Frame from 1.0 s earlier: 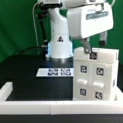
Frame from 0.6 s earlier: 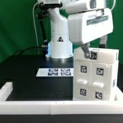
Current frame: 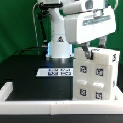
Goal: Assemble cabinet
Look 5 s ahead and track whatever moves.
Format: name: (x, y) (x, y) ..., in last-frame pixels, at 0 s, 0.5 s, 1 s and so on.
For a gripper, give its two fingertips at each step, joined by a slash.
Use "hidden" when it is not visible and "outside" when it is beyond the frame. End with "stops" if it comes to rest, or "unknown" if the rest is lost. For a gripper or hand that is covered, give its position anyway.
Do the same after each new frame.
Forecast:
white cabinet top: (96, 55) (95, 56) (95, 56) (94, 55) (96, 55) (97, 55) stops
gripper: (90, 56)/(101, 51) (86, 56)/(103, 52) (85, 55)/(104, 52) (86, 54)/(104, 53) (90, 54)/(104, 54) (94, 53)/(101, 54) (93, 53)/(101, 54) (94, 47)/(101, 46) (93, 47)/(102, 46) (87, 47)/(111, 43) (84, 48)/(112, 42)

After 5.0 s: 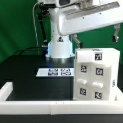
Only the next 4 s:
white cabinet top: (97, 55) (97, 55) (97, 55) (97, 55) (97, 55) (97, 55) (96, 55) (94, 55) (93, 55)
gripper: (84, 48)/(112, 42) (87, 47)/(112, 42) (90, 48)/(105, 43) (94, 51)/(98, 46) (96, 54)/(92, 49) (95, 56)/(92, 51) (92, 55)/(92, 52) (86, 55)/(93, 52) (84, 54)/(98, 51)

